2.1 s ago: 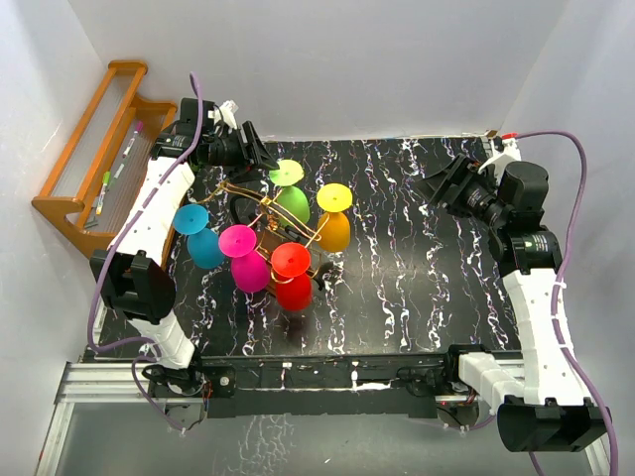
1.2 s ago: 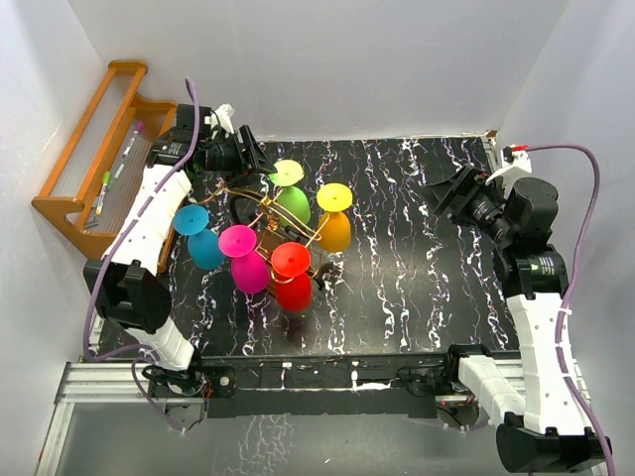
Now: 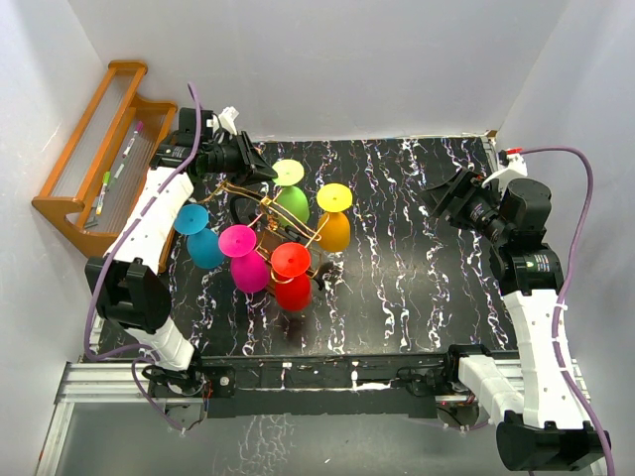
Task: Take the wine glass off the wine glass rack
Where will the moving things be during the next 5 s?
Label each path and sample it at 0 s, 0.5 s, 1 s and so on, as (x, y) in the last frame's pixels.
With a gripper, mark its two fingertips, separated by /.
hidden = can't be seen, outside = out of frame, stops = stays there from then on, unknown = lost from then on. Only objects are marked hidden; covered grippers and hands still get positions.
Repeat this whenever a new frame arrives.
green wine glass: (290, 193) (283, 187) (282, 183) (283, 190) (293, 194) (309, 182) (341, 148) (394, 152) (389, 152) (386, 163) (382, 160)
robot's left gripper: (274, 177)/(277, 175) (275, 168)/(276, 168) (278, 161)/(278, 161) (275, 170)/(275, 169) (282, 174)/(282, 173) (301, 163)/(302, 162) (330, 126)/(331, 126) (379, 142)/(380, 142) (371, 146)/(371, 147) (371, 158)/(371, 158) (366, 158)/(366, 159)
robot's right gripper: (421, 192)/(442, 200) (419, 196)/(441, 204) (419, 197)/(441, 205) (419, 198)/(440, 206) (418, 198)/(440, 206) (418, 198)/(439, 206) (408, 191)/(427, 195) (397, 180)/(404, 178) (391, 185)/(397, 181) (385, 183)/(391, 177) (375, 185)/(376, 184)

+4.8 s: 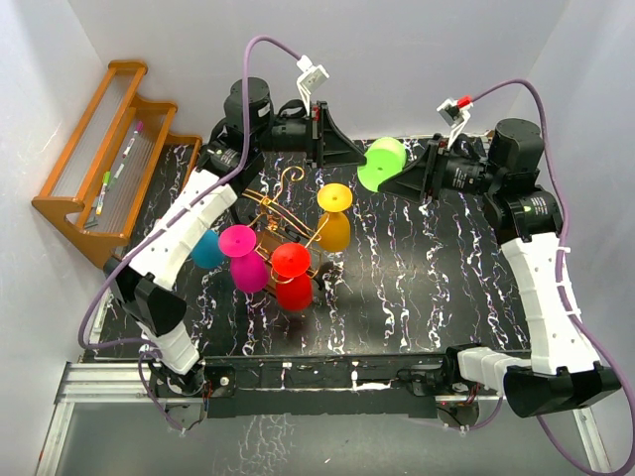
green wine glass: (382, 164) (383, 152) (415, 148) (401, 140) (381, 137) (367, 155) (302, 149) (272, 160) (263, 170) (271, 174) (283, 169)
robot's left gripper: (367, 159)/(367, 160) (358, 161)/(362, 167) (309, 163)/(324, 170) (318, 202)/(332, 195) (327, 190)/(338, 178) (336, 184)/(337, 183) (254, 156)/(255, 156) (218, 174)/(219, 173) (209, 179)/(210, 179) (219, 180)/(221, 179) (222, 179)/(240, 175)
robot's right gripper: (378, 185)/(383, 180) (366, 188)/(367, 188) (382, 201)/(383, 200) (377, 192)/(379, 190) (358, 187)/(359, 186) (347, 187)/(350, 184) (382, 199)/(403, 187) (354, 141)/(372, 135) (315, 162)/(333, 146) (308, 171)/(321, 153) (303, 157)/(304, 156)

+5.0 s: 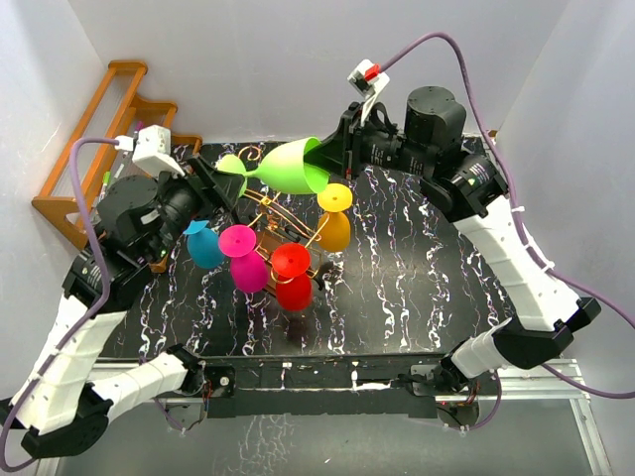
green wine glass: (284, 169) (347, 98) (394, 151) (402, 166) stops
robot's left gripper: (220, 179)/(240, 174) (192, 191)/(218, 180) (213, 193)/(237, 185) (223, 198)/(247, 191) (246, 182)/(270, 177) (306, 179)/(326, 175) (313, 192)/(331, 189) (314, 194)/(332, 191) (320, 199)/(335, 196) (325, 198)/(332, 196) (330, 192)/(332, 191)
robot's right gripper: (304, 155)/(305, 154) (379, 76)/(381, 76) (416, 152)/(417, 153) (415, 162)/(420, 163) (420, 143)/(435, 148) (446, 154)/(461, 157) (429, 180)/(443, 182) stops

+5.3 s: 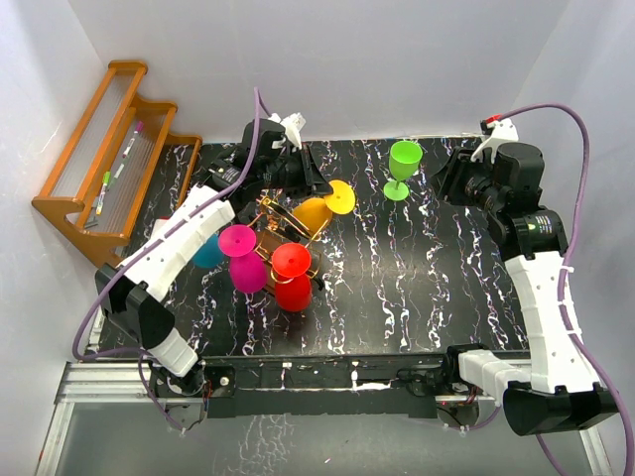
orange-yellow wine glass: (322, 208) (328, 222) (346, 210) (362, 192) (369, 183) (371, 181) (386, 167) (391, 143) (365, 138) (358, 155) (342, 172)
red wine glass: (293, 277) (293, 277) (299, 270) (306, 263) stops
robot's left gripper: (330, 190)/(331, 190) (337, 206)/(338, 206) (349, 192)/(350, 192) (360, 173)/(361, 173) (365, 171)/(365, 171) (366, 171)/(366, 171) (352, 165)/(364, 162) (318, 177)/(335, 173) (314, 194)/(329, 188) (324, 190)/(326, 190) (298, 184)/(299, 183)
robot's right gripper: (430, 178)/(443, 180) (419, 181)/(431, 181) (401, 187)/(413, 185) (382, 207)/(387, 203) (379, 198)/(382, 195) (376, 186)/(378, 186) (380, 179)/(381, 179) (364, 182)/(365, 180) (336, 192)/(338, 190) (328, 196)/(329, 194) (343, 213)/(357, 198)

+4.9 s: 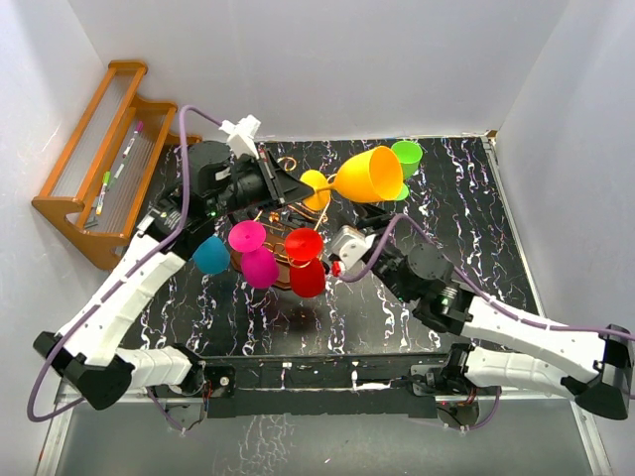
orange-yellow wine glass: (358, 178) (277, 146) (273, 161) (292, 169) (301, 167) (314, 156) (355, 95) (460, 132) (450, 148) (439, 164) (438, 173)
robot's left gripper: (311, 189)/(312, 189) (225, 163)/(227, 163) (219, 175)/(221, 174) (238, 175)/(239, 175) (251, 173)/(252, 173) (245, 170)/(267, 169) (196, 189)/(221, 182) (181, 220)/(205, 213) (183, 229)/(206, 222) (180, 234)/(203, 227) (181, 237)/(204, 229)
robot's right gripper: (335, 212)/(347, 197) (363, 208)/(372, 203) (333, 149)/(349, 143) (339, 160)/(350, 147) (334, 160)/(343, 149) (338, 150)/(339, 150) (392, 81)/(393, 81) (479, 137)/(480, 138) (467, 165)/(468, 166) (457, 170)/(458, 171) (456, 170)/(459, 171)

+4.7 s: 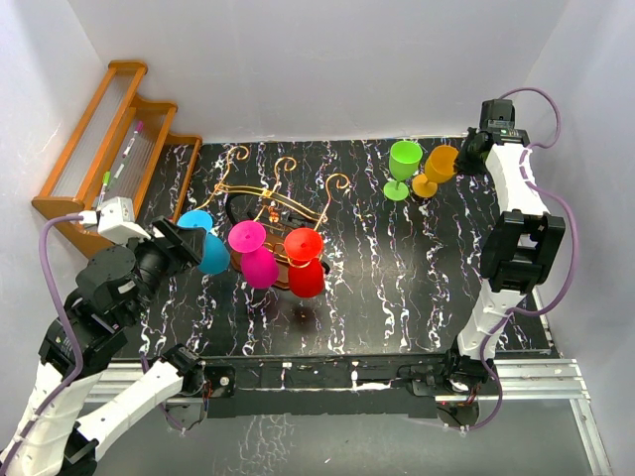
blue wine glass: (205, 243) (205, 243) (205, 243) (205, 243) (205, 243) (204, 243) (203, 243) (204, 243) (198, 244) (187, 245) (182, 242)
robot's left gripper: (180, 235)/(203, 227) (182, 237)/(205, 229) (185, 238)/(208, 230) (238, 187)/(262, 183) (142, 157)/(151, 139) (181, 232)/(190, 216) (179, 248)/(191, 231) (187, 250)/(196, 232) (189, 241)/(195, 229) (190, 229)/(190, 228) (187, 224)/(187, 222)
robot's right gripper: (456, 170)/(458, 171) (453, 169)/(459, 172) (451, 155)/(460, 160) (399, 122)/(410, 122) (389, 144)/(399, 144) (393, 142)/(404, 141) stops

